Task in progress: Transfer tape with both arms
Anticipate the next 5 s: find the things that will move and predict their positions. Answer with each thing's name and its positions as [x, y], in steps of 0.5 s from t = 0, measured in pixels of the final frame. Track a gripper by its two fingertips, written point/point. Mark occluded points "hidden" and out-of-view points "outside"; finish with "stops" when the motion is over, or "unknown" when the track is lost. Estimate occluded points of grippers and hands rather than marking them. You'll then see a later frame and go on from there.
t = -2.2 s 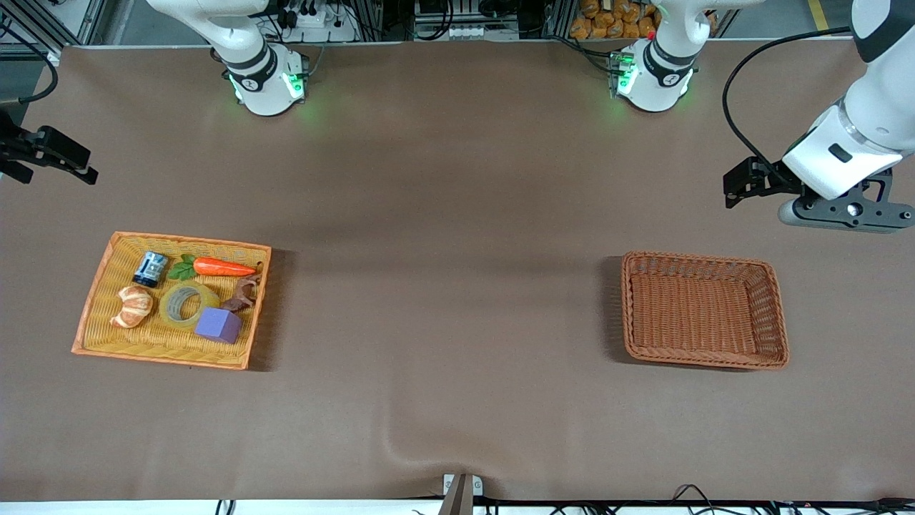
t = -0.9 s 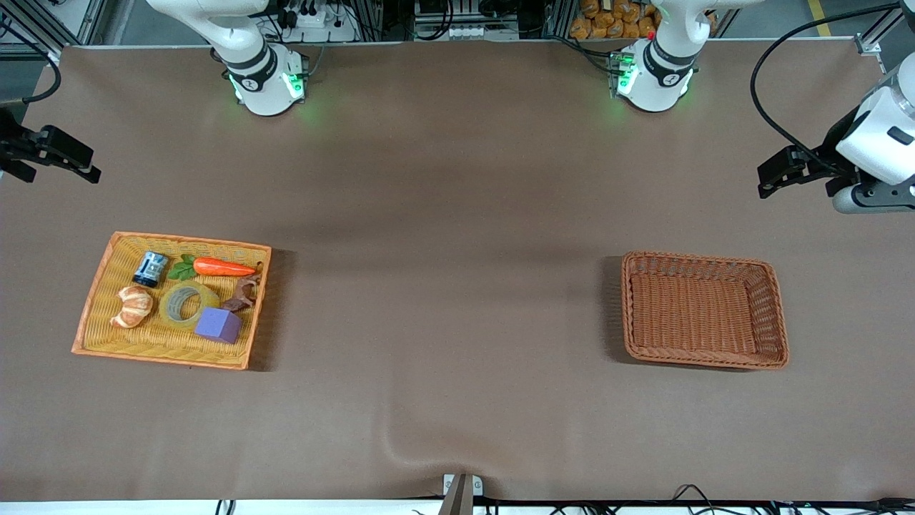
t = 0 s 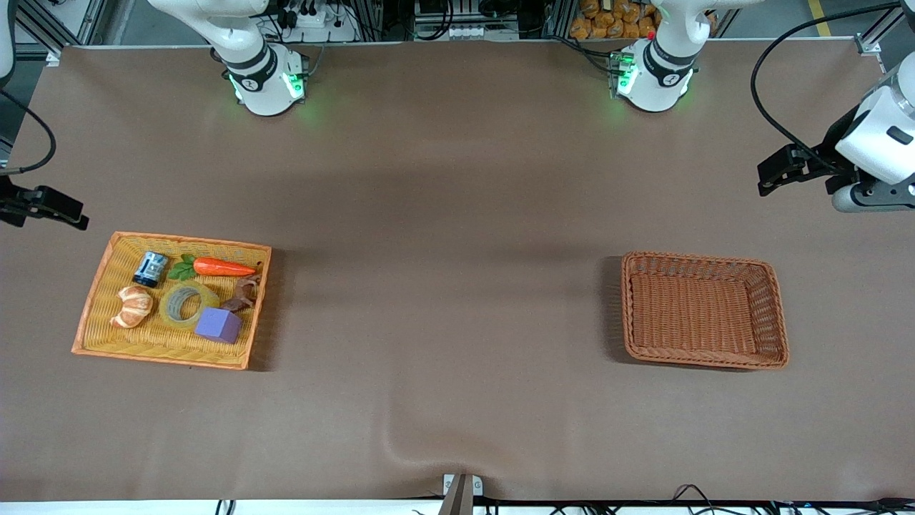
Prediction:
yellow tape roll: [187, 305] [187, 305] [187, 305] [187, 305] [187, 305] [187, 305] [188, 305] [192, 304] [185, 302] [154, 298] [156, 290]
robot's right gripper: [25, 221]/[84, 224] [2, 236]/[62, 240] [25, 286]/[82, 290] [69, 308]/[116, 312] [112, 307]/[154, 310] [134, 307]/[169, 312] [152, 300]/[185, 305] [174, 298]/[183, 299] [166, 303]/[174, 303] [120, 293]/[129, 293] [116, 294]/[127, 292]

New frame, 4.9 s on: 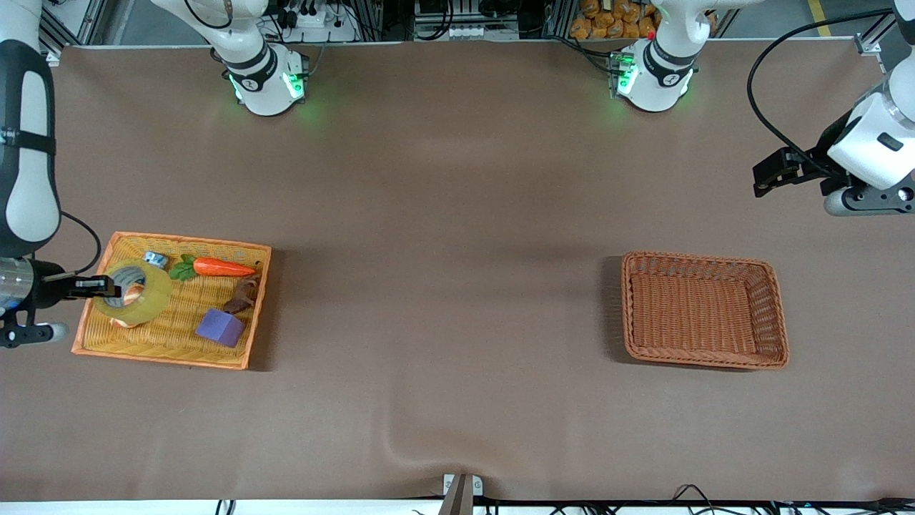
yellow tape roll: [134, 292] [220, 282] [361, 251] [429, 241] [445, 259] [459, 276] stops
robot's left gripper: [759, 192]/[819, 190] [756, 195]/[816, 193] [755, 195]/[815, 193] [755, 195]/[815, 193] [750, 197]/[810, 196] [737, 205]/[796, 205] [694, 223]/[750, 226] [592, 244]/[642, 244] [534, 255]/[581, 254] [472, 253]/[515, 248] [463, 257]/[503, 251]
robot's right gripper: [106, 293]/[117, 291] [190, 285]/[201, 284] [338, 250]/[350, 248] [405, 245]/[415, 243] [426, 261]/[436, 260] [435, 269]/[446, 270] [427, 265]/[464, 269] [357, 276]/[400, 279] [243, 284]/[287, 285] [120, 261]/[171, 261] [67, 211]/[123, 212]

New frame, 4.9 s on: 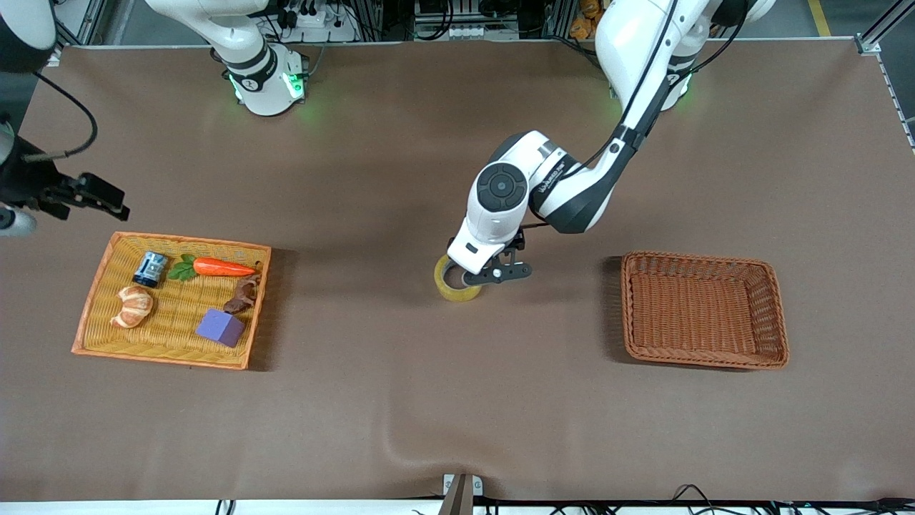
yellow tape roll: [459, 276] [459, 276] [459, 276] [458, 277] [493, 306] [577, 298] [661, 290] [680, 298] [681, 305] stops
robot's left gripper: [463, 256]/[503, 250] [457, 267]/[494, 260] [461, 269]/[495, 262] [471, 272]/[481, 270] [508, 300]/[517, 297] [618, 297]/[628, 295] [692, 287]/[702, 286] [695, 299]/[704, 299] [698, 305]/[709, 306] [711, 308]/[750, 314] [736, 289]/[788, 292]
robot's right gripper: [70, 217]/[125, 217] [52, 184]/[107, 187] [45, 180]/[101, 182] [30, 188]/[92, 187] [19, 186]/[81, 186] stops

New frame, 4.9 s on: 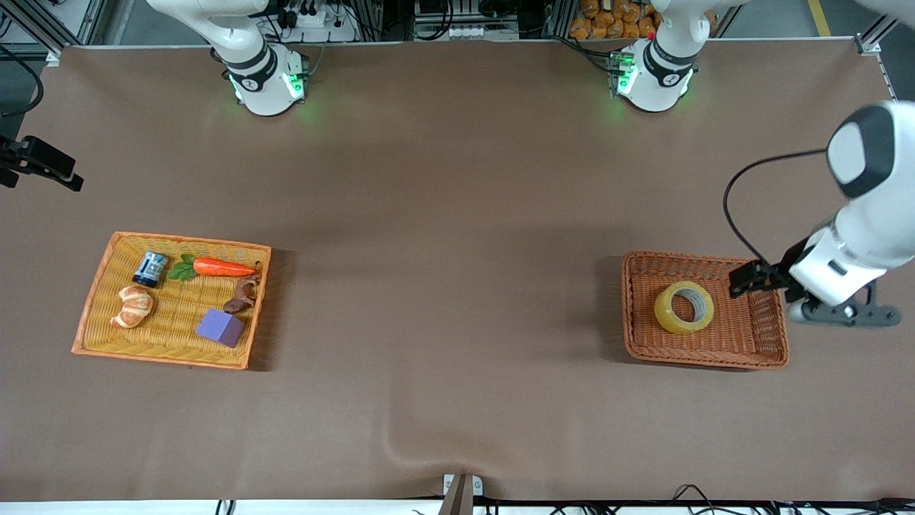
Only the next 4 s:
robot's left gripper: [733, 294]/[784, 298] [771, 260]/[829, 260] [771, 241]/[829, 240] [781, 212]/[842, 210] [783, 209]/[844, 208] [778, 198]/[841, 198] [779, 193]/[842, 194] [777, 182]/[840, 181] [780, 174]/[844, 172]

